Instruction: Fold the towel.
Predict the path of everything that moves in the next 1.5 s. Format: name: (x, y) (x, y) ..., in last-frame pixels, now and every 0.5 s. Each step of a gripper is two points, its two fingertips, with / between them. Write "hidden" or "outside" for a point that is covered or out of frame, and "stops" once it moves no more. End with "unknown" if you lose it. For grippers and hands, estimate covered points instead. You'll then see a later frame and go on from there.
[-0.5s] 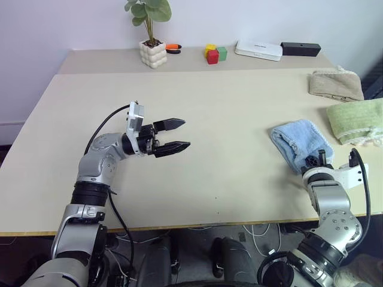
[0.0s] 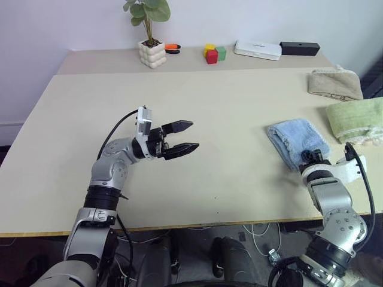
light blue towel: (299, 143) (299, 144) (304, 146) (306, 147)
left gripper: (193, 123)/(199, 145) (198, 121)/(205, 142) (166, 118)/(175, 139) (152, 122)/(162, 142)
right gripper: (297, 139)/(293, 147) (358, 144)/(349, 151) (272, 123)/(251, 143) (244, 127)/(232, 153)

